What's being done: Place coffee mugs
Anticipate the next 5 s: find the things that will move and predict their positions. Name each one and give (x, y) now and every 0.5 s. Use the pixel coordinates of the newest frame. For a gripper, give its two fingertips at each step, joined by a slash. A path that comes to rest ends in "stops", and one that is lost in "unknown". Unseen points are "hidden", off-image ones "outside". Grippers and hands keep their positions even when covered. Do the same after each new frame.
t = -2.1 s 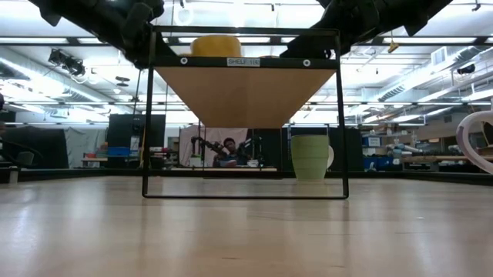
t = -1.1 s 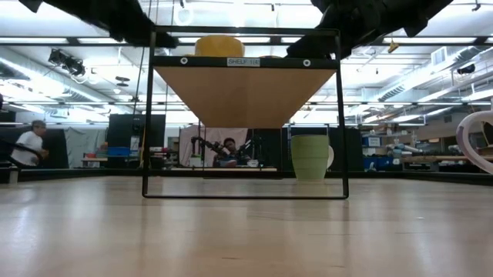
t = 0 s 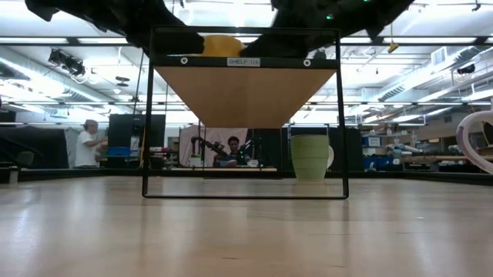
green mug: (311, 158) (311, 158) (311, 158) (311, 158) (311, 158) (312, 158) (314, 158) (327, 135) (335, 107) (319, 63) (291, 54)
robot's left gripper: (203, 47)/(202, 40) (199, 57)/(199, 52) (195, 43)/(192, 37) (181, 31)/(176, 23) stops
robot's right gripper: (243, 54)/(243, 63) (229, 59)/(230, 66) (240, 55)/(240, 62) (305, 61)/(302, 63) (318, 116)/(312, 113) (325, 148)/(318, 144) (322, 143)/(319, 141) (331, 143)/(331, 143) (342, 84)/(342, 84) (324, 36)/(324, 36) (294, 35)/(294, 36)

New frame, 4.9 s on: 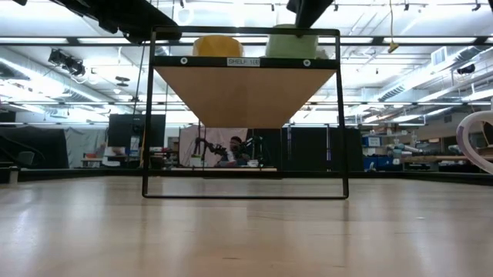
green mug: (293, 54) (285, 57) (277, 60) stops
robot's left gripper: (180, 34)/(176, 27) (180, 34)/(176, 27) (180, 34)/(176, 27) (179, 37)/(175, 30) (179, 38)/(175, 30) (178, 39)/(174, 32) (177, 42)/(173, 34) (177, 41)/(173, 34) (176, 44)/(172, 38) (174, 49)/(169, 43) (174, 49)/(170, 42)
robot's right gripper: (299, 35)/(299, 35) (285, 37)/(285, 37) (278, 42)/(277, 44) (280, 35)/(279, 37) (282, 21)/(280, 24) (311, 27)/(309, 29) (296, 56)/(295, 56) (284, 66)/(283, 65) (292, 40)/(290, 40) (367, 19)/(362, 24) (464, 48)/(451, 63)

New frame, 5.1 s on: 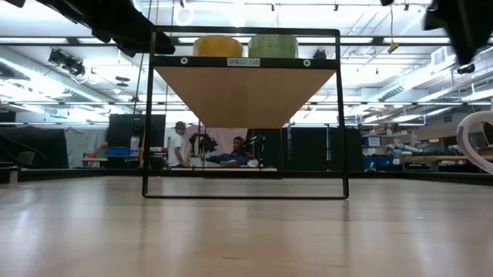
purple and white mug: (484, 145) (484, 145) (482, 142) (430, 65) (324, 12) (250, 8) (234, 21) (238, 28) (239, 28) (239, 28) (235, 30)
robot's left gripper: (174, 50)/(170, 42) (174, 49)/(170, 42) (174, 49)/(169, 43) (171, 37)/(166, 30) (162, 25)/(156, 15) outside outside (179, 3)/outside (196, 3)/outside (203, 1)/outside outside
robot's right gripper: (479, 48)/(468, 64) outside outside (442, 47)/(442, 48) outside outside outside outside outside outside outside

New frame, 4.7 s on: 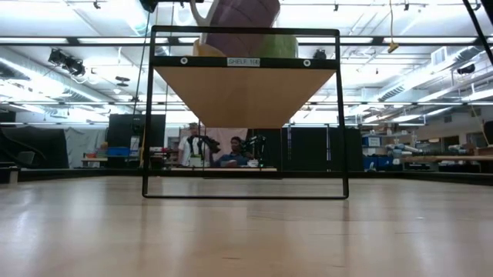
purple and white mug: (238, 28) (233, 32) (228, 34) (220, 35) (213, 35) stops
robot's left gripper: outside outside outside (185, 18)/(185, 14) (176, 31)/(175, 28) (177, 46)/(177, 40) (171, 40)/(170, 34) (157, 17)/(156, 14) (159, 5)/(159, 4) outside outside

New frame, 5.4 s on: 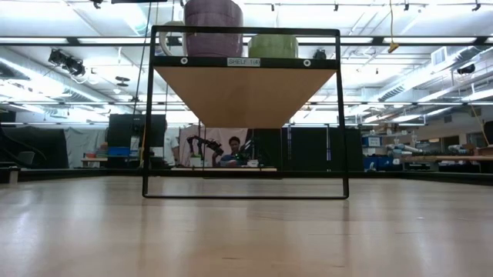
light blue mug: hidden hidden (430, 31) (383, 32) (405, 89) (425, 136) (418, 151) (421, 150) (425, 149) (419, 140) (371, 96)
robot's right gripper: outside outside (427, 17)/(427, 18) (378, 22)/(379, 23) (416, 93)/(416, 94) (423, 135)/(423, 136) (410, 146)/(410, 148) (414, 116)/(400, 121) (452, 140)/(430, 138) (444, 119)/(442, 120) (376, 19)/(376, 20)

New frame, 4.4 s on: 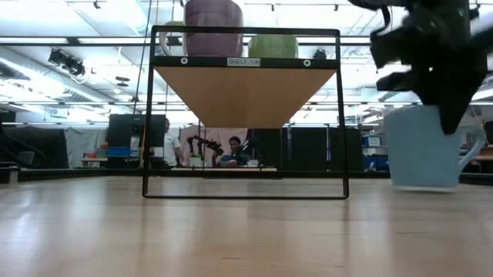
light blue mug: (428, 148) (380, 104) (332, 60) (298, 34) (285, 34) (277, 34) stops
robot's left gripper: outside outside outside outside outside outside outside (134, 21)/(126, 11) (134, 44)/(129, 35) (133, 60)/(132, 58) (132, 58)/(132, 58)
robot's right gripper: (445, 134)/(444, 134) (385, 31)/(385, 32) (330, 5)/(329, 7) (301, 19)/(300, 20) (297, 18)/(294, 21) outside/(295, 10) outside outside outside (359, 47)/(357, 52) (360, 64)/(359, 67)

